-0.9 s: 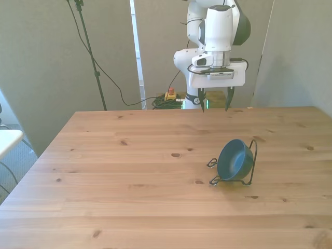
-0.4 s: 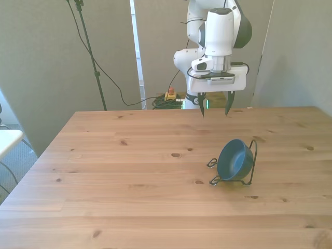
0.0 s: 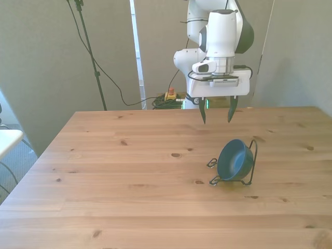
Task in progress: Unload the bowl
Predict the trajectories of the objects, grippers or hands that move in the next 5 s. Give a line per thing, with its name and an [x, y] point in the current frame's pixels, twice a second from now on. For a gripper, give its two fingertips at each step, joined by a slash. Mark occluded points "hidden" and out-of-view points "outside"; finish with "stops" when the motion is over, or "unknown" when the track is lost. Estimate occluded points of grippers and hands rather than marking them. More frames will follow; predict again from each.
blue bowl: [235, 160] [235, 160] [235, 160] [235, 160] [235, 160] [233, 160] [227, 161] [224, 143] [214, 128] [203, 129] [201, 132]
gripper: [206, 121]/[228, 120] [211, 127]/[236, 125] [220, 141]/[241, 135] [219, 145]/[239, 137] [226, 146]/[237, 139] [228, 147]/[232, 144] [232, 145]/[232, 145] [237, 132]/[237, 132] [227, 113]/[227, 113] [217, 122]/[217, 122] [215, 123]/[216, 123]

